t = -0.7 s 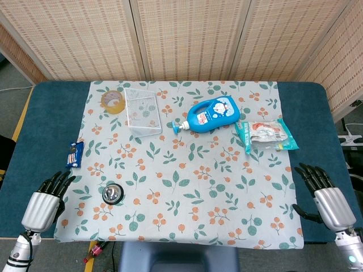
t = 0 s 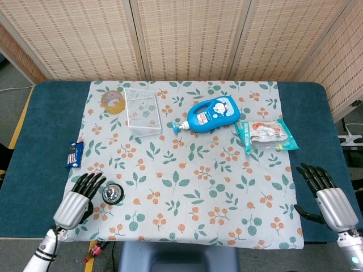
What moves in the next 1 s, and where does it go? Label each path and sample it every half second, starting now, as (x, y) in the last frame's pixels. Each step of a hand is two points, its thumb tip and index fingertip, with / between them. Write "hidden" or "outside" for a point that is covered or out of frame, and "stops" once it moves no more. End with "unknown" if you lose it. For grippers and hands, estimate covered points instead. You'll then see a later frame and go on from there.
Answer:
left hand: (91, 203)/(105, 178) (109, 205)/(123, 182) (92, 203)/(106, 178)

